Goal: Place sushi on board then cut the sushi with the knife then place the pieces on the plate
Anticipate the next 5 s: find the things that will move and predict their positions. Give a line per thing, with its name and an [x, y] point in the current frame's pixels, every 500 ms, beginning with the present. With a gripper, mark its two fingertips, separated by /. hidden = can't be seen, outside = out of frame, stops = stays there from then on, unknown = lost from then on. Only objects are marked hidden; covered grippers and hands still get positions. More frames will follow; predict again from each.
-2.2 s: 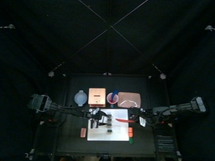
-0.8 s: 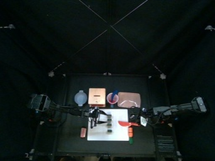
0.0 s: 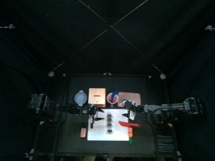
sushi piece with red filling: [110, 116] [110, 116] [110, 116] [110, 116] [110, 116] [116, 111] hidden [122, 104] stops
left gripper: [104, 119]/[105, 112] [102, 118]/[102, 111] stops
right gripper: [122, 115]/[124, 109] [114, 115]/[116, 111] [110, 117]/[111, 112] [109, 118]/[109, 114] [109, 117]/[109, 115] [115, 113]/[116, 110] [120, 107]/[121, 104] [121, 104]/[123, 101] [116, 111]/[117, 107] [111, 119]/[112, 115] [109, 122]/[109, 118]

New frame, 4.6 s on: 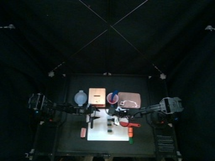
sushi piece with green filling: [110, 120] [110, 120] [110, 120] [118, 113] [126, 104] [128, 101] stops
sushi piece with red filling: [110, 125] [110, 125] [110, 125] [110, 125] [110, 125] [110, 125] [110, 125] [110, 125] [110, 125] [110, 125] [113, 122]
right gripper: [111, 120]/[111, 116] [109, 122]/[109, 118] [110, 121]/[110, 118] [117, 114]/[118, 112] [125, 105]/[126, 103] [124, 107]/[125, 104] [118, 115]/[119, 110] [113, 121]/[114, 117] [110, 125]/[110, 121] [109, 127]/[109, 123] [112, 123]/[112, 121]

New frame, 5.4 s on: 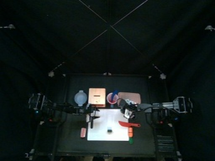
sushi piece with red filling: [123, 111] [132, 103] [133, 103] [134, 104] [134, 104] [134, 104] [134, 104] [134, 104] hidden hidden [134, 104]
dark sushi roll piece: [110, 131] [110, 131] [110, 131] [110, 131] [110, 131] [110, 131] [110, 131] [113, 126] [123, 112] [130, 101] [133, 97]
right gripper: [121, 112]/[123, 110] [131, 104]/[133, 102] [125, 110]/[127, 107] [119, 118]/[120, 114] [113, 125]/[114, 121] [110, 131]/[110, 127] [109, 132]/[109, 129] [113, 127]/[113, 124] [122, 113]/[123, 111] [129, 102]/[130, 100] [132, 98]/[134, 96]

